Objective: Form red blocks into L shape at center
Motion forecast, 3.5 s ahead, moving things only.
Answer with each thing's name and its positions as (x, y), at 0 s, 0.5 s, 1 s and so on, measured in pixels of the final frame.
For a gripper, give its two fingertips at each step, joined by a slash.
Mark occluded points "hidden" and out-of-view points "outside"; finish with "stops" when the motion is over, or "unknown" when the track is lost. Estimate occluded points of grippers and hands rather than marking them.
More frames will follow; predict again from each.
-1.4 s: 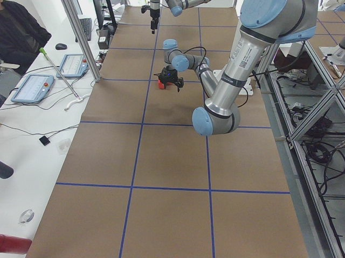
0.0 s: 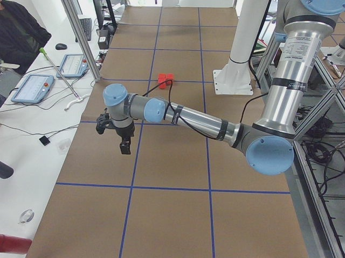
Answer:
robot's left gripper: (129, 153)/(132, 137) (125, 160)/(130, 143) (128, 162)/(132, 144) (128, 161)/(133, 144) (135, 166)/(139, 148) (142, 169)/(145, 150) stops
robot's right gripper: (157, 5)/(157, 1) (161, 5)/(161, 1) (163, 6)/(162, 2) (162, 6)/(161, 2) (164, 6)/(164, 2) stops

